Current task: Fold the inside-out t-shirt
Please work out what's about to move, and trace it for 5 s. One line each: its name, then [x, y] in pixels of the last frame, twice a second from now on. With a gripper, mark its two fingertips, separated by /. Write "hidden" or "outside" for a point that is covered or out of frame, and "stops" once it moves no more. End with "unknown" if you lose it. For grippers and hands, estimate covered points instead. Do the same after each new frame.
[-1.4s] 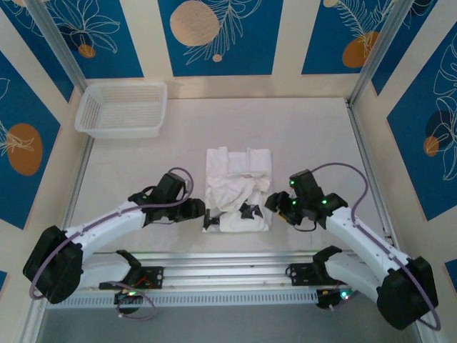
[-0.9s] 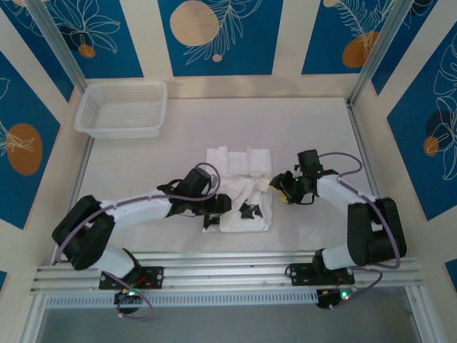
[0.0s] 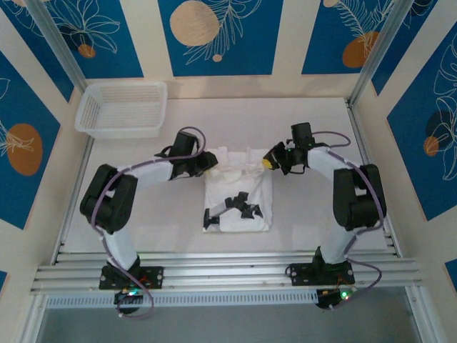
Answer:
white t-shirt with black print: [238, 190] [238, 190] [238, 190] [238, 190] [234, 141] [232, 100] [228, 186] [224, 176] stops
robot's left gripper: [211, 167]/[216, 163] [196, 154]/[205, 146] [198, 163]/[214, 162] [213, 164]/[221, 163] [219, 162]/[219, 162] [202, 110]/[202, 110] [202, 191]/[202, 191] [193, 169]/[193, 169] [186, 168]/[198, 165] [197, 170]/[207, 168] [187, 174]/[198, 170]
robot's right gripper: [264, 161]/[264, 161] [268, 138]/[272, 145] [259, 163]/[275, 173] [258, 162]/[266, 165] [258, 161]/[259, 161] [265, 110]/[266, 110] [262, 190]/[263, 191] [252, 160]/[252, 160] [248, 157]/[258, 163] [233, 165]/[241, 168] [246, 161]/[257, 166]

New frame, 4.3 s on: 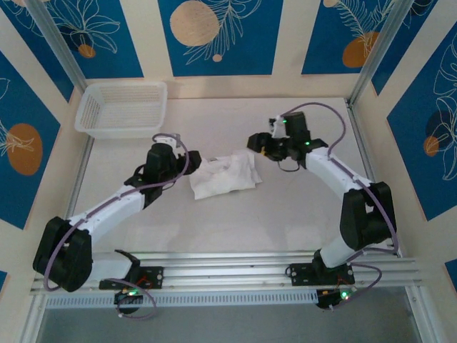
white t-shirt with black print: [224, 174] [225, 174] [238, 170] [267, 165] [291, 157] [306, 141] [321, 124] [325, 113] stops
robot's left gripper: [186, 157]/[198, 155] [192, 183]/[202, 180] [195, 175]/[206, 171] [265, 158]/[275, 156] [232, 132]/[248, 137] [203, 171]/[219, 183] [182, 179]/[202, 191] [151, 184]/[178, 191] [126, 180]/[154, 180] [120, 177]/[147, 174] [122, 171]/[147, 169]
robot's right gripper: [247, 145]/[257, 150] [242, 169]/[249, 172] [263, 168]/[273, 176] [279, 183]/[286, 196] [279, 175]/[282, 189] [284, 155]/[284, 160] [310, 130]/[310, 134] [312, 110]/[315, 119] [319, 126]/[330, 136] [305, 163]/[325, 168] [293, 160]/[316, 162]

